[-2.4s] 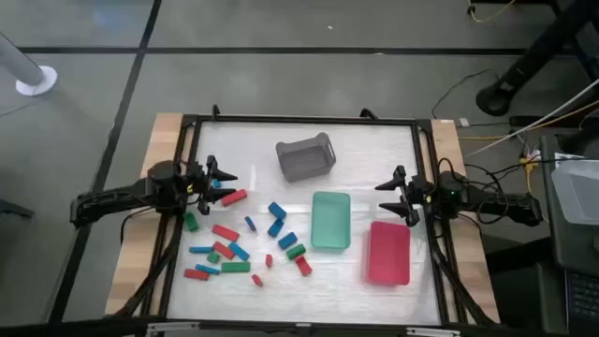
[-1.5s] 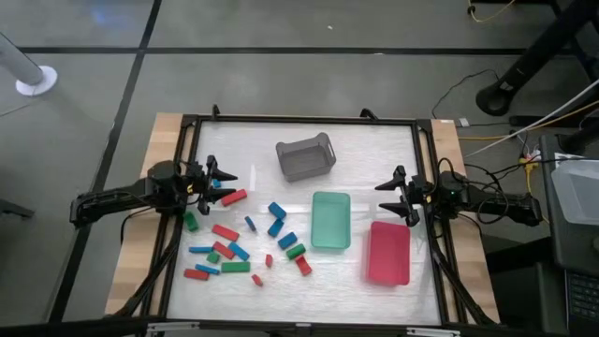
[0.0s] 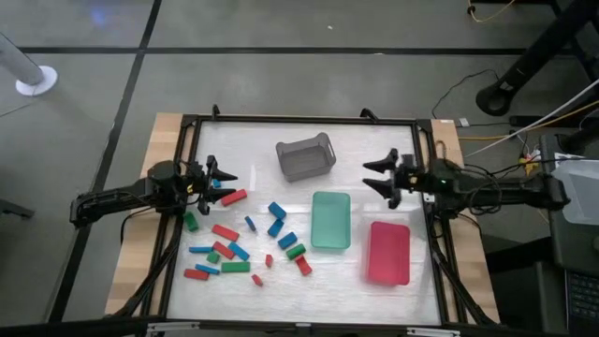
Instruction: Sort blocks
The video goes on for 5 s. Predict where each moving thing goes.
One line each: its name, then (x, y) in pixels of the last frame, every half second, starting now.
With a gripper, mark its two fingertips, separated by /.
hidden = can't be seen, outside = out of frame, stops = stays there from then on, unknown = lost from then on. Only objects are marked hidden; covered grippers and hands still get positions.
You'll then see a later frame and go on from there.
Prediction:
blue rectangular block: (287, 241) (287, 241) (287, 241) (287, 241) (287, 241) (287, 241) (287, 241) (286, 242) hidden hidden (305, 144)
robot's right gripper: (360, 181)/(360, 167) (316, 207)/(311, 190) (301, 230)/(293, 214) (295, 238)/(288, 224) (284, 240)/(278, 225) (288, 243)/(282, 228) (292, 246)/(287, 231) (292, 245)/(288, 235) (293, 234)/(289, 226) (295, 183)/(293, 174) (308, 148)/(308, 140)

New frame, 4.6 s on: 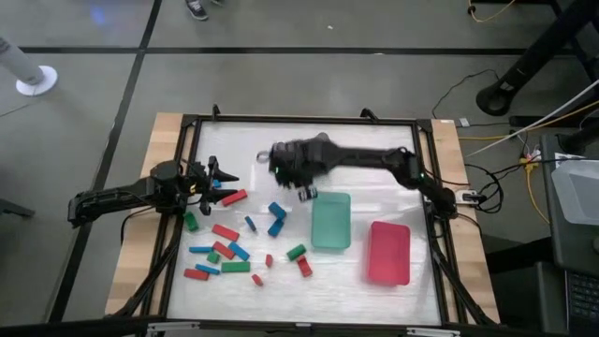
robot's left gripper: (239, 181)/(238, 192) (239, 181)/(238, 192) (239, 183)/(237, 194) (240, 204)/(236, 215) (244, 207)/(240, 218) (245, 207)/(241, 218) (247, 209)/(243, 220) (248, 213)/(243, 224) (249, 213)/(244, 224) (251, 216)/(246, 227) (253, 218)/(248, 228)
robot's right gripper: (298, 176)/(296, 166) (309, 148)/(309, 139) (311, 148)/(312, 137) (314, 163)/(315, 152) (299, 183)/(298, 171) (292, 202)/(290, 190) (291, 208)/(288, 195) stops

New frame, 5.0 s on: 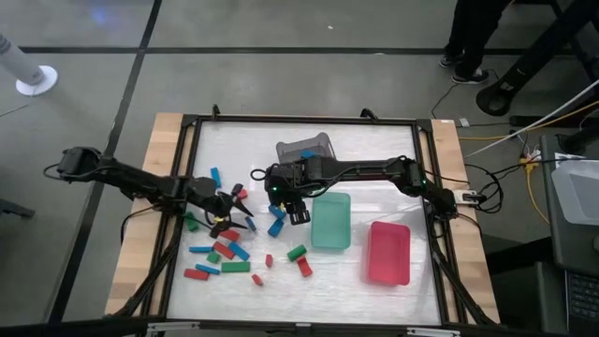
thin blue block: (250, 224) (251, 222) (262, 182) (280, 156) (296, 164) (302, 170) stops
robot's left gripper: (254, 218)/(249, 228) (254, 222)/(253, 224) (269, 183)/(269, 185) (285, 152)/(286, 155) (291, 145)/(293, 155) (256, 150)/(258, 161) (242, 174)/(242, 184) (238, 191)/(238, 201) (235, 199)/(236, 208) (234, 197)/(236, 205) (233, 190)/(235, 199)
robot's right gripper: (287, 208)/(285, 195) (286, 208)/(286, 195) (292, 209)/(294, 197) (286, 217)/(290, 204) (283, 220)/(290, 209) (276, 210)/(284, 200) (274, 214)/(281, 205) (276, 209)/(280, 202) (293, 165)/(298, 157) (296, 156)/(302, 149) (295, 159)/(303, 148)

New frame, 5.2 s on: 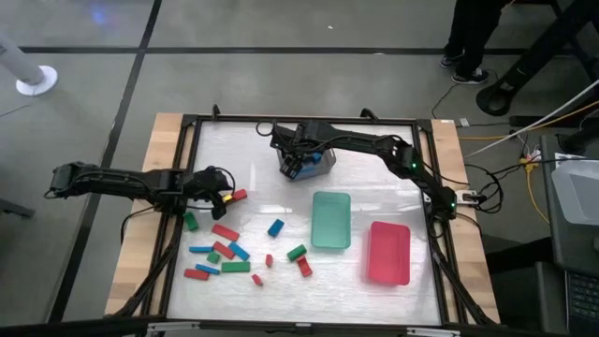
long red block: (234, 197) (234, 197) (235, 196) (246, 206) (255, 216) (255, 220) (266, 221) hidden hidden hidden hidden
robot's left gripper: (233, 190)/(235, 199) (234, 192)/(236, 201) (235, 193)/(237, 199) (255, 207)/(254, 212) (259, 216)/(256, 221) (258, 220)/(254, 226) (260, 217)/(253, 227) (260, 218)/(253, 229) (259, 219)/(252, 230) (259, 219)/(252, 230) (256, 225)/(248, 235)
robot's right gripper: (295, 163)/(303, 152) (293, 169)/(301, 157) (283, 185)/(289, 171) (277, 210)/(277, 194) (263, 222)/(261, 206) (259, 225)/(257, 215) (266, 224)/(265, 220) (314, 223)/(315, 219) (328, 254)/(330, 249) (375, 251)/(378, 247) (394, 253)/(397, 250)

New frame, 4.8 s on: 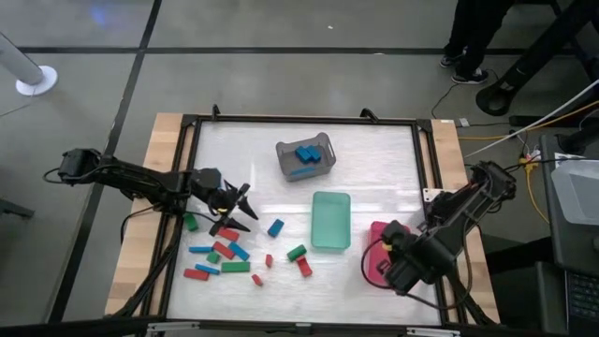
long green block: (235, 267) (235, 267) (235, 267) (235, 267) (235, 267) (235, 267) (235, 267) (234, 266) (230, 267) (235, 250) (242, 241)
robot's left gripper: (257, 221)/(250, 232) (249, 239)/(240, 249) (242, 253)/(231, 262) (235, 263)/(224, 273) (234, 265)/(225, 276) (243, 260)/(237, 272) (238, 260)/(233, 272) (236, 263)/(233, 270) (232, 264)/(228, 271) (238, 248)/(234, 255) (245, 239)/(242, 247)
robot's right gripper: (396, 252)/(400, 249) (397, 253)/(402, 248) (393, 256)/(402, 248) (385, 263)/(395, 255) (375, 266)/(384, 258) (362, 266)/(371, 259) (361, 266)/(370, 259) (344, 266)/(352, 257) (321, 265)/(325, 251) (275, 252)/(275, 239) (262, 246)/(258, 232)

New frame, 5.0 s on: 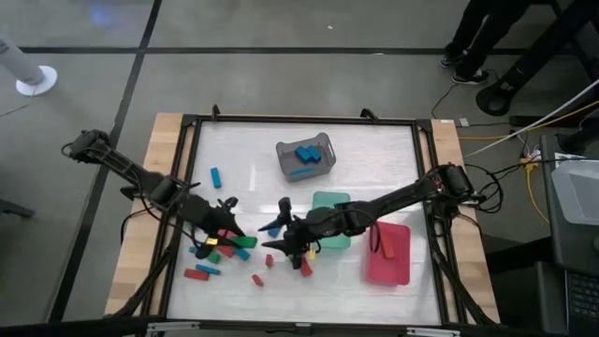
long green block: (242, 241) (251, 238) (257, 237) (260, 237) (270, 220) hidden hidden hidden hidden hidden hidden
robot's left gripper: (245, 239)/(242, 247) (255, 236)/(251, 243) (262, 235)/(258, 242) (262, 234)/(258, 242) (264, 225)/(258, 237) (247, 178)/(250, 188) (221, 164)/(229, 169) (208, 171)/(218, 173) (210, 174)/(220, 175) (208, 177)/(217, 178) (213, 177)/(217, 179)
robot's right gripper: (262, 246)/(258, 232) (261, 248)/(257, 235) (262, 245)/(260, 238) (262, 242)/(261, 238) (267, 227)/(267, 223) (299, 215)/(299, 210) (322, 218)/(323, 214) (329, 221)/(329, 217) (328, 223)/(329, 216) (328, 226)/(329, 215) (329, 230)/(330, 220)

